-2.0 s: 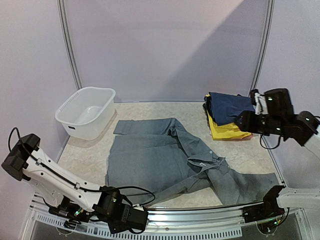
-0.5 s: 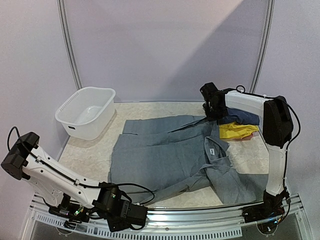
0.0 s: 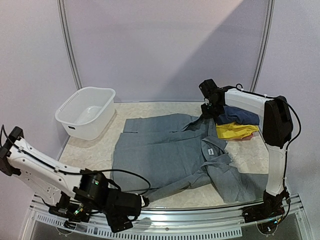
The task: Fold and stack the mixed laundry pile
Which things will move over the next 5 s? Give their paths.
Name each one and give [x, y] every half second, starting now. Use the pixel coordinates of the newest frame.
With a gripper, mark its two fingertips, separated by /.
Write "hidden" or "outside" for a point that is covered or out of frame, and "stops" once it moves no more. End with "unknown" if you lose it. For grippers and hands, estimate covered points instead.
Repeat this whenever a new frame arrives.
grey long-sleeved shirt: [177, 160] [177, 160] [177, 160] [177, 160] [174, 159] [166, 152] stops
robot's left gripper: [120, 204]/[127, 227] [111, 147]/[130, 155] [116, 136]/[128, 138] [119, 134]/[130, 136] [125, 134]/[125, 134] [111, 127]/[111, 127] [112, 127]/[121, 129] [147, 120]/[157, 127] [188, 136]/[193, 146] [196, 148]/[199, 155] [199, 157]/[199, 157]
robot's right gripper: [210, 114]/[211, 114] [208, 115]/[209, 115] [207, 119]/[208, 119] [206, 120]/[207, 120] [206, 120]/[206, 120] [202, 100]/[204, 100] [196, 106]/[206, 106] [202, 105]/[216, 103] [227, 106]/[244, 107] [229, 108]/[247, 109] [229, 108]/[247, 109]

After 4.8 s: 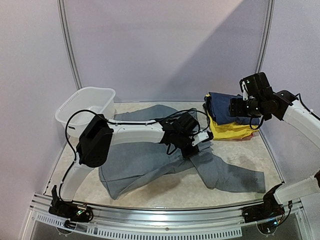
grey long-sleeved shirt: [165, 152] [166, 155] [166, 157] stops
robot's left gripper: [197, 152]/[197, 152] [211, 171]/[211, 171] [207, 192]/[207, 200] [176, 161]/[183, 172] [105, 152]/[124, 157] [86, 161]/[103, 160] [99, 161]/[106, 160] [101, 159]/[101, 159] [95, 155]/[98, 154] [92, 148]/[105, 146] [118, 146]/[128, 147]
robot's right gripper: [229, 109]/[246, 109] [231, 107]/[248, 108] [228, 114]/[246, 115] [195, 133]/[209, 129] [187, 143]/[203, 135] [191, 145]/[202, 137] [214, 142]/[221, 140] [219, 152]/[229, 150] [219, 141]/[233, 141] [188, 142]/[202, 140] [180, 141]/[192, 139]

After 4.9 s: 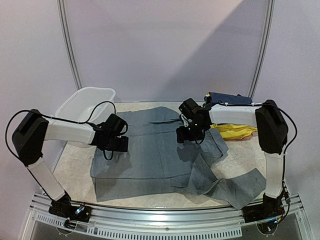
grey long-sleeved shirt: [166, 158] [166, 156] [166, 149] [166, 145] [166, 145] [166, 145] [166, 145] [167, 146] [169, 149] stops
robot's left gripper: [118, 146]/[127, 146] [124, 141]/[132, 141] [123, 126]/[131, 126] [123, 125]/[131, 125] [130, 128]/[140, 130] [125, 145]/[134, 147] [124, 145]/[133, 147] [120, 147]/[129, 149] [101, 151]/[113, 152] [89, 166]/[99, 165] [95, 179]/[103, 179]
robot's right gripper: [179, 141]/[191, 139] [183, 133]/[194, 133] [178, 123]/[188, 124] [178, 125]/[189, 126] [192, 141]/[203, 140] [188, 140]/[197, 139] [190, 144]/[193, 144] [205, 154]/[205, 154] [216, 169]/[216, 169] [213, 166]/[213, 166] [213, 166]/[213, 166]

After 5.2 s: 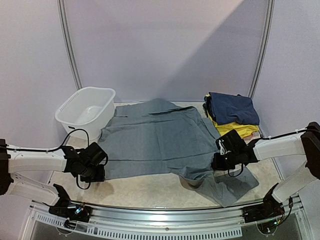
grey long-sleeved shirt: [170, 149] [170, 149] [170, 151] [170, 148] [170, 145] stops
robot's left gripper: [97, 179]/[104, 178] [105, 178]/[105, 178] [102, 177]/[102, 177] [101, 169]/[101, 169] [97, 161]/[97, 161] [100, 160]/[100, 160] [94, 151]/[104, 149] [86, 156]/[97, 154] [91, 161]/[100, 159] [99, 159]/[99, 159] [96, 163]/[97, 163]
robot's right gripper: [213, 165]/[213, 165] [214, 165]/[214, 165] [220, 166]/[221, 166] [222, 155]/[223, 155] [216, 142]/[216, 142] [212, 139]/[213, 139] [207, 135]/[214, 135] [194, 127]/[203, 127] [171, 146]/[179, 144] [175, 151]/[183, 150] [177, 150]/[185, 149]

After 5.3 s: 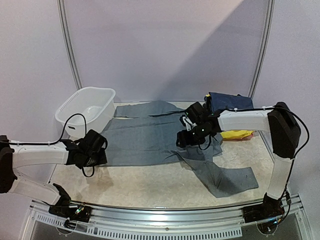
grey long-sleeved shirt: [169, 143] [169, 143] [169, 143] [169, 143] [169, 143] [169, 143] [167, 143] [163, 140] [158, 137] stops
robot's left gripper: [95, 159]/[105, 157] [143, 138]/[154, 145] [206, 146]/[209, 159] [214, 163]/[215, 175] [213, 160]/[215, 173] [213, 160]/[214, 168] [209, 166]/[209, 166] [186, 124]/[186, 124] [162, 131]/[171, 134] [140, 117]/[154, 121] [124, 130]/[138, 134]
robot's right gripper: [177, 144]/[190, 142] [205, 131]/[225, 132] [237, 127]/[256, 134] [242, 131]/[261, 138] [241, 133]/[260, 140] [241, 133]/[259, 140] [240, 133]/[259, 140] [238, 130]/[257, 136] [230, 131]/[249, 136] [215, 151]/[233, 154] [210, 161]/[225, 163]

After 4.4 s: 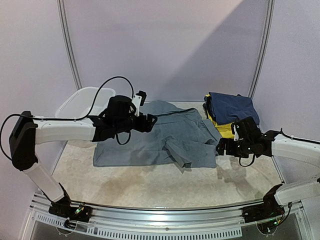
robot's left gripper: [143, 115]/[157, 119] [125, 129]/[139, 133] [121, 131]/[135, 136] [119, 136]/[132, 140] [118, 137]/[131, 141] [116, 136]/[130, 140] [106, 134]/[120, 138] [85, 140]/[99, 140] [88, 154]/[102, 154] [113, 163]/[125, 164] [120, 166]/[132, 167]
robot's right gripper: [217, 148]/[234, 151] [211, 162]/[226, 164] [207, 160]/[220, 162] [206, 159]/[217, 162] [207, 159]/[212, 161] [205, 152]/[205, 152] [172, 110]/[172, 110] [128, 132]/[135, 133] [130, 139]/[140, 139] [162, 141]/[172, 141] [172, 141]/[182, 140]

